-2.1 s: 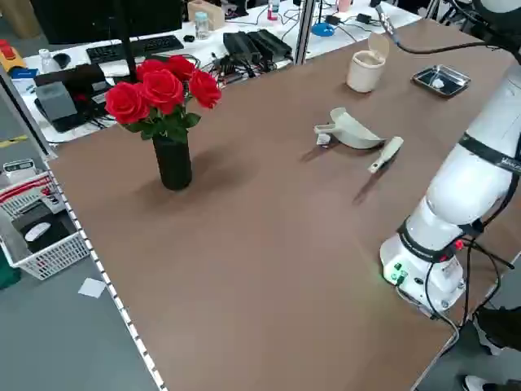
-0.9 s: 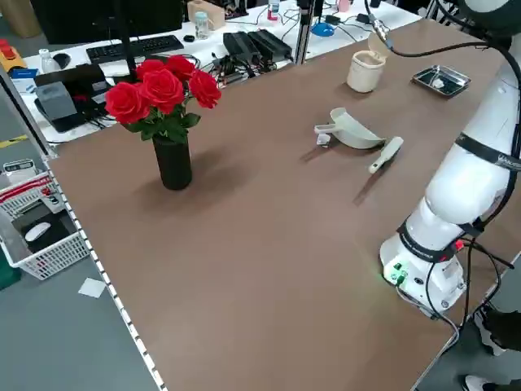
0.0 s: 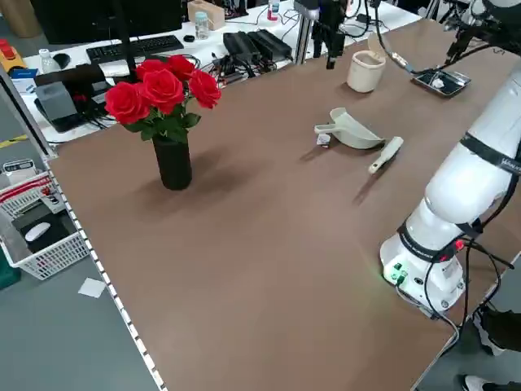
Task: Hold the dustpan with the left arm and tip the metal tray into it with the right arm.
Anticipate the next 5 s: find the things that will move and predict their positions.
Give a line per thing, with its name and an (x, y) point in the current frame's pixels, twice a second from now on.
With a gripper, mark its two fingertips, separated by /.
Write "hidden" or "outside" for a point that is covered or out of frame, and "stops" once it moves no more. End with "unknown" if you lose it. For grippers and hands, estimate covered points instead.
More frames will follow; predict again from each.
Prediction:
beige dustpan: (352, 130) (352, 130) (352, 130) (352, 130) (352, 130) (351, 129) (350, 128) (361, 118) (379, 102) (394, 89) (399, 84)
metal tray: (441, 81) (441, 81) (441, 81) (441, 81) (441, 81) (444, 67) (447, 53) (445, 46) (441, 44) (435, 44) (429, 46)
small white scrap: (438, 83) (438, 83) (438, 83) (438, 83) (438, 83) (441, 71) (445, 59) hidden hidden hidden hidden
robot's left gripper: (317, 57)/(330, 68) (317, 86)/(334, 98) (323, 103)/(340, 116) (320, 118)/(335, 132) (319, 123)/(333, 137) (320, 128)/(331, 138) (321, 130)/(327, 135) (324, 114)/(329, 119) (349, 99)/(354, 104) (367, 91)/(373, 95) (372, 88)/(378, 93)
robot's right gripper: (455, 60)/(447, 63) (450, 70)/(446, 72) (449, 72)/(447, 73) (449, 72)/(447, 73) (448, 72)/(448, 72) (449, 65)/(449, 65) (456, 41)/(456, 41) (459, 27)/(459, 27) (466, 17)/(466, 17) (466, 16)/(466, 16) (467, 2)/(466, 3)

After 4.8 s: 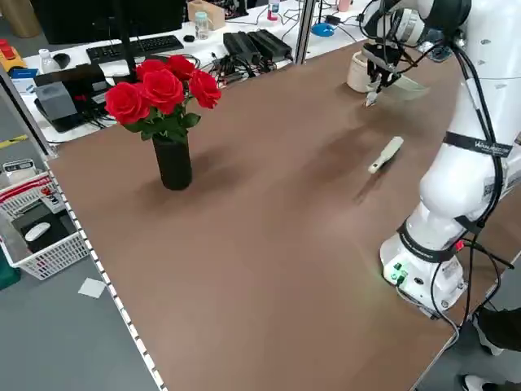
beige dustpan: (399, 84) (400, 85) (401, 86) (402, 86) (403, 86) (403, 85) (402, 85) (398, 85) (395, 85) (383, 78) (366, 64)
metal tray: (431, 46) (427, 46) (423, 47) (422, 46) (420, 46) (419, 45) (418, 45) hidden hidden hidden hidden
robot's left gripper: (371, 88)/(377, 92) (373, 91)/(379, 95) (374, 91)/(380, 95) (375, 91)/(381, 95) (375, 91)/(381, 95) (375, 90)/(381, 94) (374, 89)/(380, 93) (364, 84)/(370, 88) (359, 84)/(364, 88) (363, 75)/(369, 79) (334, 63)/(340, 67)
robot's right gripper: (468, 8)/(467, 8) (462, 0)/(462, 0) (453, 2)/(451, 3) outside outside outside outside outside outside outside (470, 26)/(470, 26)

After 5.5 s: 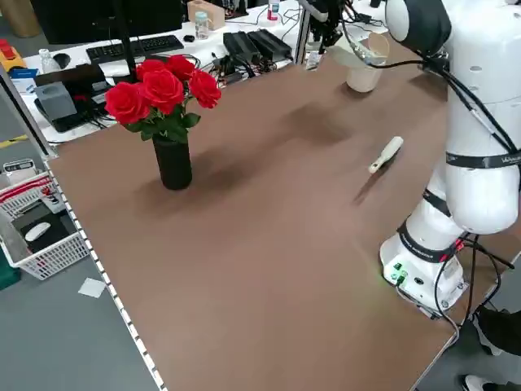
beige dustpan: (348, 51) (346, 48) (343, 41) (340, 32) (338, 26) (344, 29) (350, 32) (355, 34) stops
metal tray: (443, 67) (441, 76) (440, 79) stops
robot's left gripper: (316, 46)/(321, 51) (313, 41)/(319, 46) (321, 32)/(327, 38) (318, 23)/(323, 29) (323, 2)/(326, 11) outside/(342, 6) (345, 7)/(346, 16) (347, 2)/(347, 11) outside/(352, 8) (351, 3)/(350, 11) outside/(354, 7)
robot's right gripper: (458, 57)/(458, 57) (453, 67)/(452, 67) (452, 69)/(451, 69) (452, 68)/(449, 67) (464, 36)/(460, 34) outside outside outside outside outside outside

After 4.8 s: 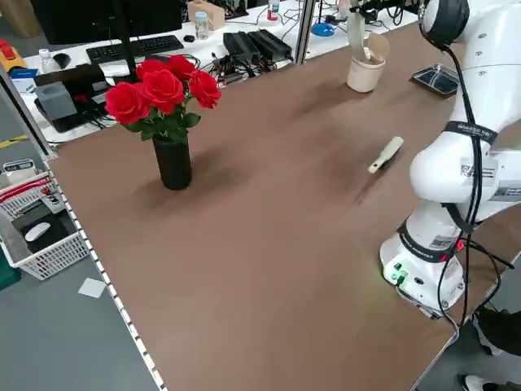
beige dustpan: (357, 35) (359, 30) (357, 27) (348, 28) (346, 59) (345, 92) (344, 104) (343, 116) (344, 123) stops
robot's left gripper: (352, 1)/(351, 10) outside/(356, 4) outside outside/(334, 5) (322, 57)/(328, 63) (314, 88)/(320, 92) (318, 113)/(324, 116) (315, 122)/(321, 126) (317, 124)/(323, 127) (312, 115)/(328, 125) (313, 86)/(330, 98)

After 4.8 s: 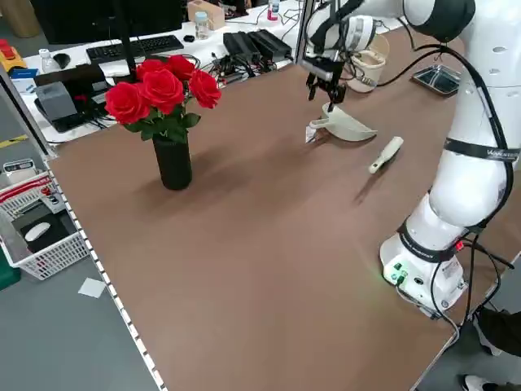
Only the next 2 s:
robot's left gripper: (311, 100)/(329, 111) (307, 60)/(322, 72) (304, 20)/(312, 33) (313, 4)/(305, 16) outside/(309, 4)

